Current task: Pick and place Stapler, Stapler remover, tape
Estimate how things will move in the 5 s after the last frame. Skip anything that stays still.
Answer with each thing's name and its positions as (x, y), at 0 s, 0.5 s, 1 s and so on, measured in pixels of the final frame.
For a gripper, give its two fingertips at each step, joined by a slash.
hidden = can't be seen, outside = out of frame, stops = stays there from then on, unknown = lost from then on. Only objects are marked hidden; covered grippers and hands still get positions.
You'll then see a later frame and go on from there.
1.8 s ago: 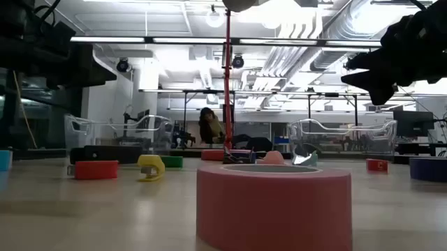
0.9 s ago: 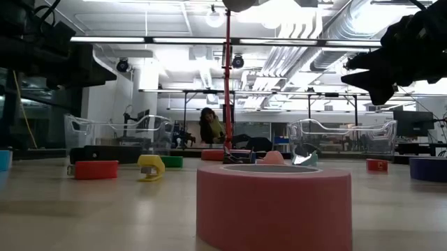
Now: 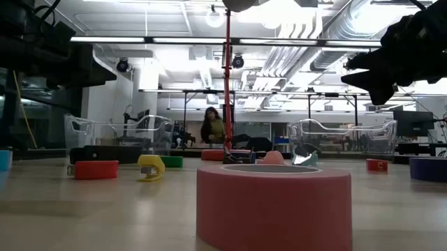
robot's right gripper: (348, 68)/(341, 81) (348, 68)/(341, 81) (348, 68)/(341, 81) (348, 68)/(341, 81) (348, 68)/(341, 81) (348, 68)/(341, 81) (348, 68)/(341, 81) (348, 68)/(341, 81) (347, 62)/(343, 79) (362, 69)/(368, 86) (399, 101)/(413, 113)

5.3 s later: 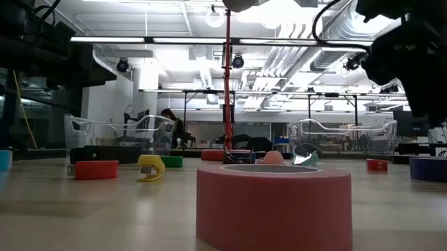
large dark blue tape roll: (432, 169) (432, 169) (429, 164) (426, 158) (383, 117) (340, 90) (327, 105) (322, 131) (317, 148) (316, 153) (317, 156)
robot's right gripper: (422, 119)/(439, 127) outside outside outside (390, 120)/(392, 121) (338, 91)/(339, 91) (334, 102)/(335, 102) (331, 131)/(333, 131) (325, 149)/(327, 149) (322, 146)/(331, 146) (307, 115)/(315, 118)

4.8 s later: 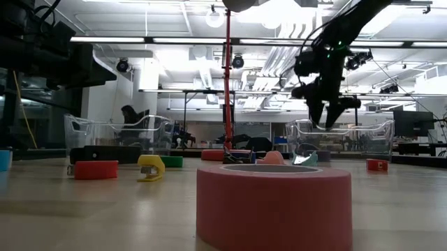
small navy tape roll: (243, 158) (243, 158) (243, 158) (243, 158) (243, 158) (248, 153) (270, 130) (293, 106) (315, 115) (336, 133) (339, 143)
robot's right gripper: (315, 128)/(326, 130) (287, 99)/(292, 103) (261, 86)/(259, 87) (250, 120)/(246, 120) (248, 147)/(243, 145) (248, 160)/(244, 158) (253, 153)/(252, 153) (285, 108)/(285, 108) (324, 113)/(325, 113) (334, 138)/(335, 138) (331, 150)/(334, 150)

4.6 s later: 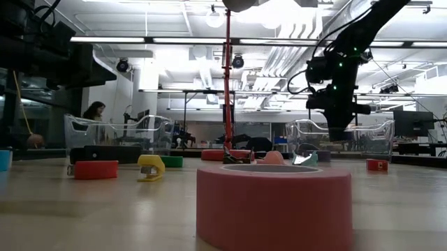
small navy tape roll: (340, 136) (339, 145) (338, 154) stops
robot's right gripper: (333, 139)/(334, 139) (329, 150)/(332, 150) (323, 145)/(333, 147) (329, 114)/(337, 117) (355, 95)/(364, 100) (402, 96)/(416, 101) outside outside outside outside outside

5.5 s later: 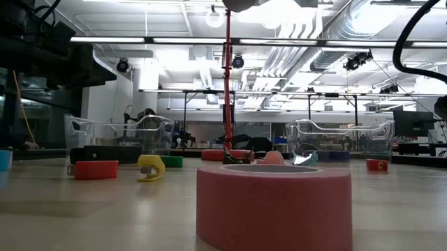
yellow tape roll: hidden hidden hidden hidden (345, 104) (350, 129) (364, 141) (359, 145) (357, 150) stops
robot's right gripper: outside outside (435, 76)/(436, 78) (338, 89)/(339, 90) (339, 109)/(341, 109) (344, 133)/(346, 133) (354, 145)/(357, 144) (350, 145)/(356, 145) (347, 142)/(357, 142) (332, 123)/(340, 125) (318, 113)/(323, 116)

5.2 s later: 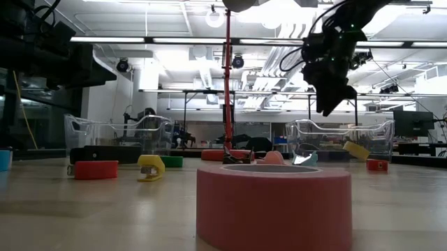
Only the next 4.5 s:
robot's right gripper: (319, 113)/(324, 116) (317, 108)/(324, 112) (328, 108)/(339, 110) (349, 124)/(371, 123) (358, 154)/(387, 155) (364, 167)/(394, 167) (366, 171)/(390, 171) (373, 171)/(385, 171) (377, 171)/(384, 171) (374, 169)/(381, 170)

